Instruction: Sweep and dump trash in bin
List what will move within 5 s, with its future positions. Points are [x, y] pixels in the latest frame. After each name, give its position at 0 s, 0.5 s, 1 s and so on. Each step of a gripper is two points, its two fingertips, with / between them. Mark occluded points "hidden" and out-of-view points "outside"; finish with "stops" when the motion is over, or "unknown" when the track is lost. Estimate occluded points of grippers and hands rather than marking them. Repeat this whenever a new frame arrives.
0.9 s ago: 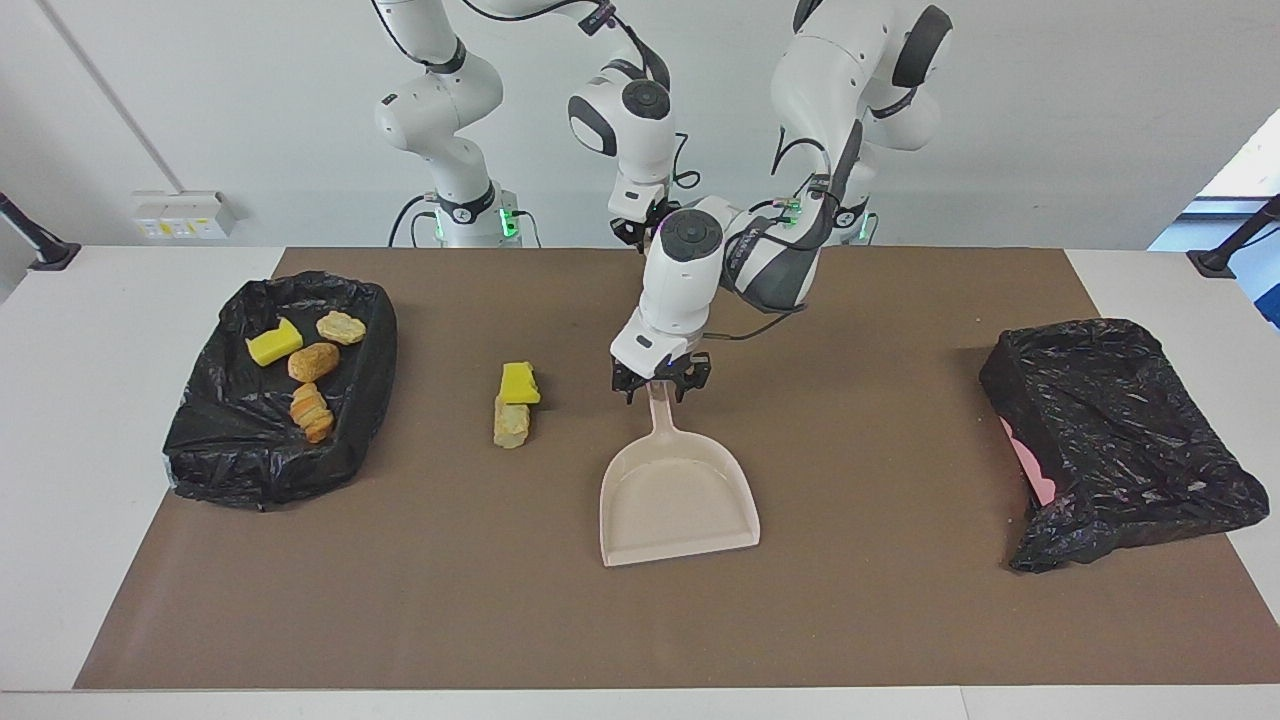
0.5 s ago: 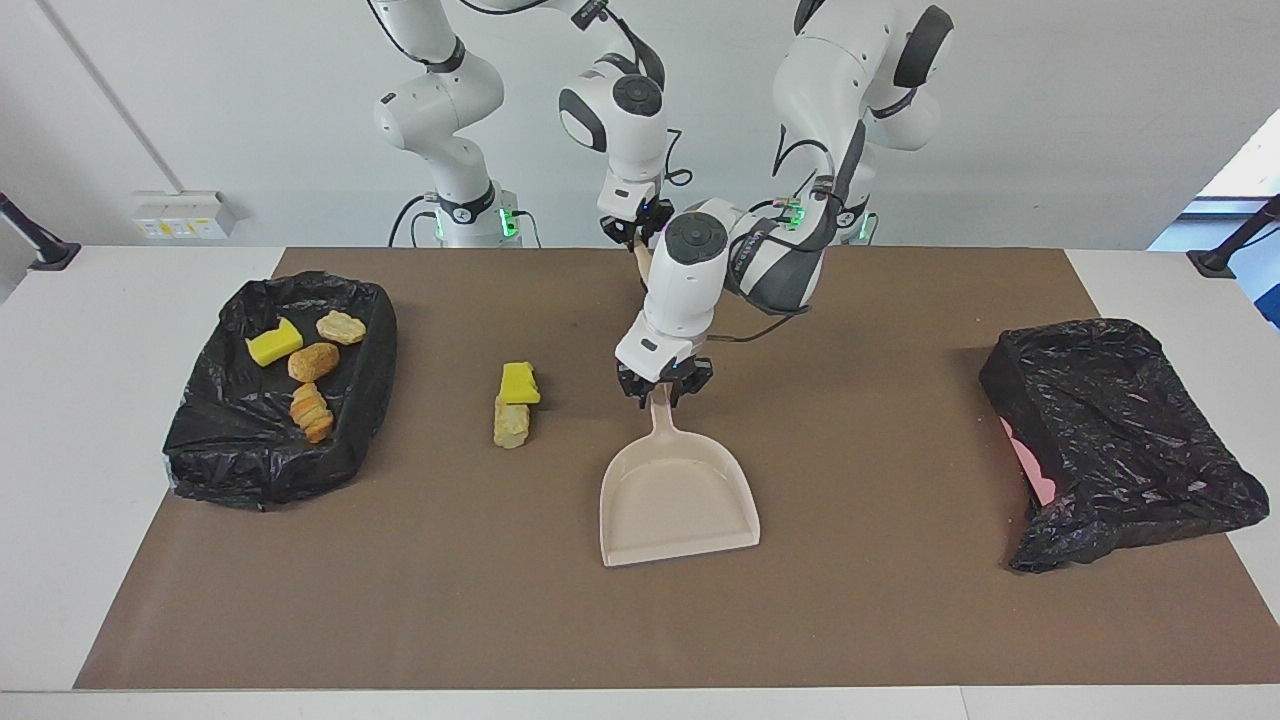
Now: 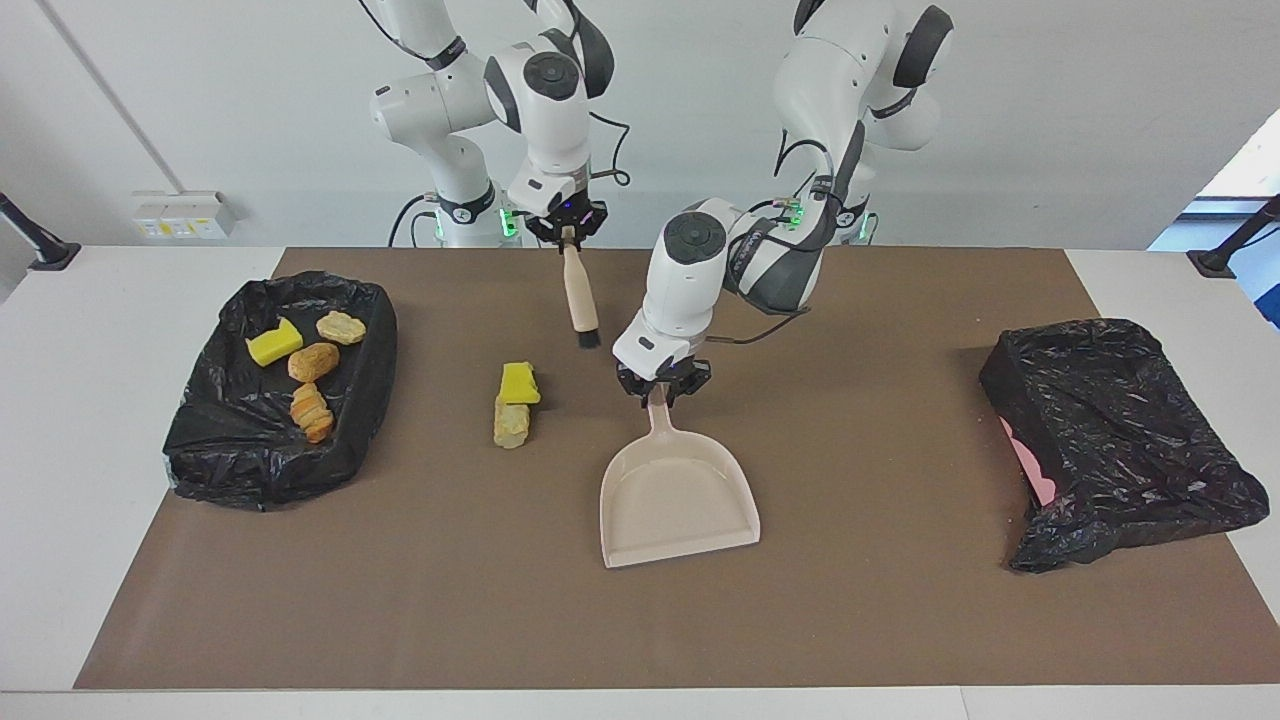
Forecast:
beige dustpan: [676, 490] [662, 482] [657, 428] [656, 393] [643, 372] [641, 366] [637, 359] [658, 362] [703, 367] [934, 354] [1005, 356]
beige brush with black bristles: [578, 288] [475, 328] [459, 364] [467, 380] [502, 376] [570, 362] [593, 343] [576, 308] [565, 297] [620, 281] [628, 282]
yellow and green sponge: [520, 384] [520, 384] [520, 384] [520, 384] [543, 380] [622, 365] [652, 356] [658, 360] [711, 363] [953, 345] [1026, 342]
small yellow sponge piece: [516, 374] [516, 374] [516, 374] [516, 374] [538, 369] [615, 351] [637, 341] [666, 346] [713, 349] [919, 327] [986, 326]
piece of pastry: [510, 420] [510, 420] [510, 420] [510, 420] [533, 415] [606, 396] [631, 384] [630, 394] [677, 397] [923, 383] [1006, 382]
robot's left gripper: [644, 404]/[669, 403] [650, 397]/[669, 398] [686, 326]/[705, 332] [706, 314]/[722, 324] [699, 304]/[709, 317] [698, 316]/[706, 329] [702, 316]/[708, 331] [731, 327]/[735, 343] [838, 333]/[842, 350] [1043, 310]/[1055, 327] [1195, 280]/[1214, 295]
robot's right gripper: [566, 250]/[580, 248] [467, 287]/[482, 287] [446, 328]/[462, 329] [455, 334]/[470, 333] [483, 337]/[497, 336] [551, 330]/[565, 327] [578, 307]/[592, 303] [554, 268]/[568, 264] [573, 248]/[588, 248] [613, 242]/[626, 242] [618, 247]/[631, 247]

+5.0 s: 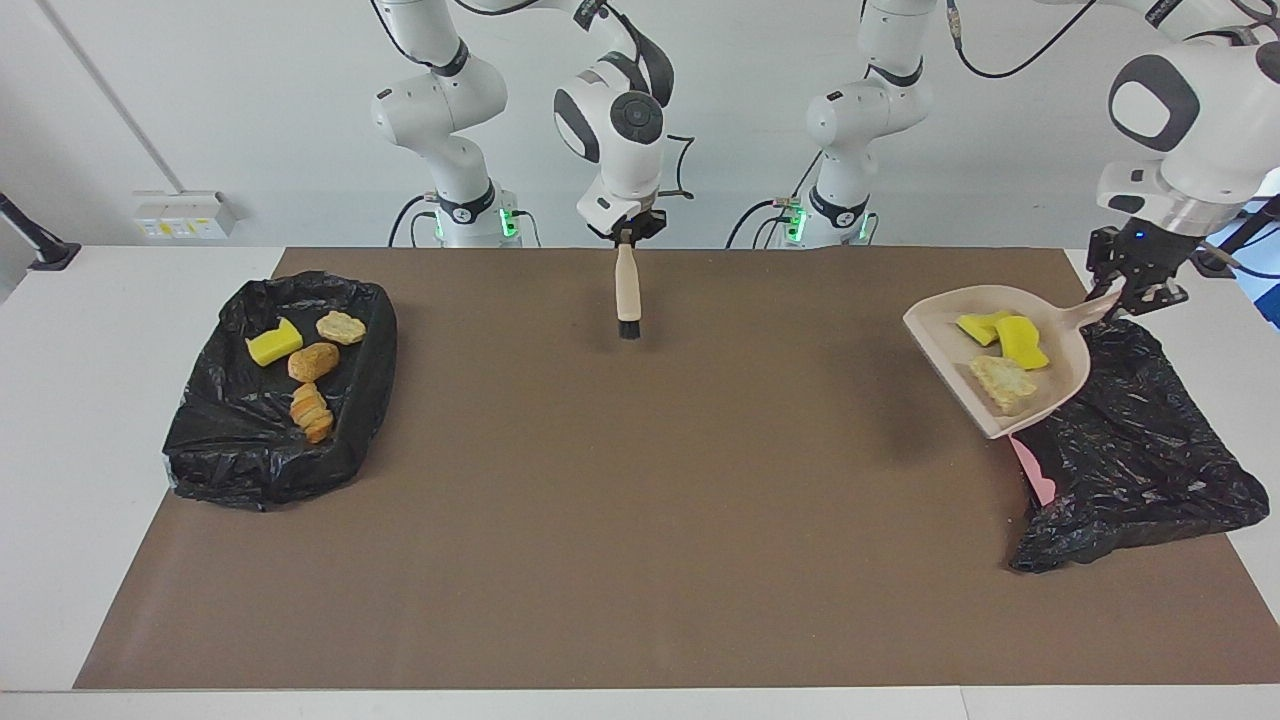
beige dustpan: [1000, 356] [1157, 355] [1211, 348] [1136, 362] [969, 403] [805, 449] [685, 468] [653, 475] stops
yellow and green sponge: [1022, 342] [1142, 348] [1105, 405] stops
small yellow sponge piece: [982, 326] [1099, 338] [1088, 375] hidden [1102, 380] stops
piece of pastry: [1002, 382] [1129, 392] [1073, 431] stops
robot's left gripper: [1191, 281]/[1210, 295] [1278, 278]/outside outside [1240, 284]/[1259, 299] [1006, 331]/[1025, 345] [812, 361]/[832, 367] [682, 378]/[701, 382] [641, 392]/[663, 394] [667, 381]/[725, 379] [831, 332]/[897, 333] [981, 236]/[1057, 242]
robot's right gripper: [619, 247]/[632, 247] [620, 256]/[633, 256] [617, 261]/[642, 261] [617, 277]/[667, 274] [558, 314]/[613, 314] [477, 336]/[536, 343] [429, 322]/[491, 334] [302, 281]/[370, 293] [245, 206]/[318, 217] [246, 203]/[319, 213] [261, 209]/[333, 214]

